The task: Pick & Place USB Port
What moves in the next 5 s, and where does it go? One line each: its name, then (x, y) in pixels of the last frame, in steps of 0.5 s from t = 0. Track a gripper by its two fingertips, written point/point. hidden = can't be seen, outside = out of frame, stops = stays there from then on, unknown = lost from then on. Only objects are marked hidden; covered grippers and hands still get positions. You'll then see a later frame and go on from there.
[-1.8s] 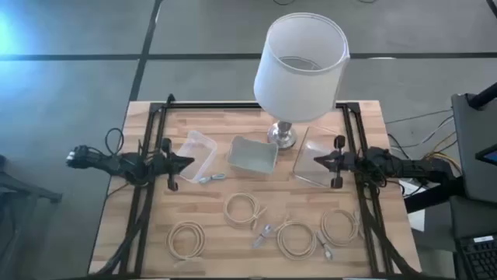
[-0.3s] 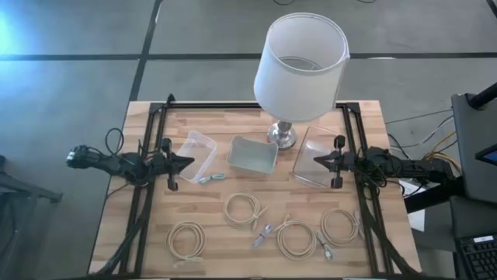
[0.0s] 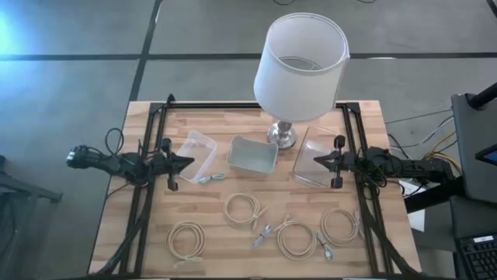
robot's left gripper: (195, 161)/(195, 161) (195, 161)/(195, 161) (195, 161)/(195, 161) (195, 161)/(195, 161) (195, 161)/(195, 161) (195, 161)/(195, 161) (195, 161)/(195, 161) (193, 158)/(194, 160) (192, 154)/(193, 161) (188, 147)/(189, 155) (202, 152)/(202, 160)
robot's right gripper: (314, 160)/(314, 160) (314, 160)/(314, 160) (314, 160)/(314, 160) (314, 160)/(314, 160) (313, 160)/(313, 160) (314, 162)/(314, 162) (315, 157)/(315, 157) (319, 146)/(319, 146) (321, 152)/(322, 148) (317, 155)/(317, 146) (300, 163)/(299, 156)

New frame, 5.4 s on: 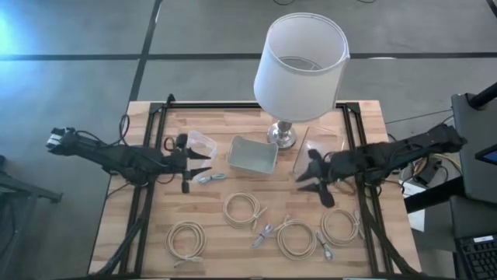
coiled beige cable: (296, 239) (296, 239) (296, 239) (296, 238) (295, 236) (300, 216) (308, 185) (317, 161) (323, 151) stops
robot's left gripper: (211, 158)/(212, 166) (217, 161)/(218, 169) stops
robot's right gripper: (297, 190)/(296, 184) (297, 220)/(296, 213) (294, 225)/(294, 219) (294, 225)/(294, 221) (292, 226)/(292, 225) (302, 191)/(302, 189) (316, 158)/(317, 157) (325, 144)/(326, 143) (329, 141)/(331, 139) (331, 137)/(334, 134) (328, 145)/(334, 139)

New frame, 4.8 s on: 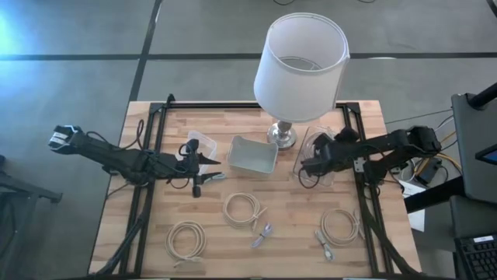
coiled beige cable: (341, 227) (341, 227) (341, 227) (341, 227) (341, 227) (339, 227) (325, 229) (313, 212) (312, 174) (313, 159) (320, 160)
robot's right gripper: (331, 143)/(336, 137) (320, 151)/(326, 144) (317, 180)/(322, 171) (337, 215)/(342, 207) (342, 212)/(348, 206) (343, 212)/(349, 206) (336, 221)/(336, 221) (313, 204)/(313, 203) (321, 160)/(322, 160) (327, 151)/(328, 150) (336, 156)/(337, 155)

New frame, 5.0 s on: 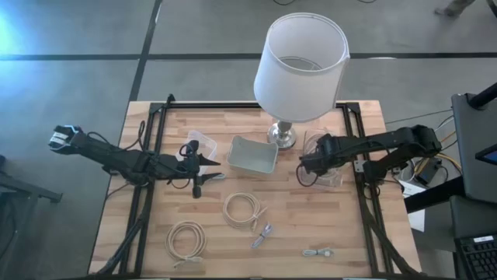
robot's right gripper: (336, 156)/(337, 155) (335, 158)/(340, 154) (324, 157)/(329, 154) (303, 176)/(307, 171) (287, 190)/(290, 184) (273, 197)/(274, 192) (268, 198)/(269, 192) (265, 200)/(266, 189) (248, 211)/(249, 200) (245, 229)/(243, 219) (243, 227)/(242, 218)

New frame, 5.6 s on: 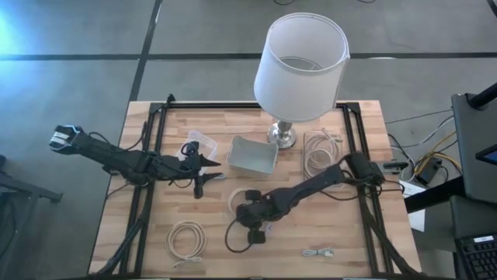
coiled beige cable: (246, 205) (247, 182) (248, 159) (252, 147) (255, 142) (257, 146) stops
robot's left gripper: (220, 164)/(221, 172) (221, 172)/(221, 180) (221, 176)/(220, 184) (221, 176)/(220, 184) (221, 176)/(220, 184) (221, 176)/(220, 184) (221, 177)/(220, 185) (212, 205)/(210, 210) (190, 216)/(190, 222) (185, 217)/(185, 226) (188, 221)/(188, 226)
robot's right gripper: (245, 222)/(245, 221) (247, 197)/(247, 196) (245, 177)/(245, 176) (246, 163)/(247, 162) (245, 155)/(246, 154) (247, 159)/(249, 155) (243, 162)/(247, 156) (249, 176)/(251, 168) (251, 184)/(252, 176) stops

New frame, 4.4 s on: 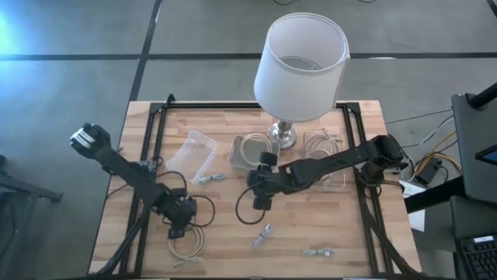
coiled beige cable: (186, 241) (187, 241) (203, 228) (219, 211) (233, 179) (247, 147) (252, 148) (254, 142) (253, 144) stops
robot's left gripper: (186, 217)/(185, 227) (187, 219)/(187, 226) (199, 222)/(199, 222) (221, 192)/(222, 192) (236, 151)/(236, 152) (241, 131)/(241, 132) (246, 131)/(246, 131) (248, 124)/(248, 124) (246, 128)/(246, 130) (247, 130)/(248, 134) (239, 151)/(240, 157)
robot's right gripper: (251, 184)/(253, 176) (251, 184)/(252, 176) (252, 184)/(253, 177) (263, 194)/(264, 188) (273, 197)/(274, 190) (279, 206)/(281, 200) (278, 207)/(280, 201) (277, 207)/(279, 201) stops

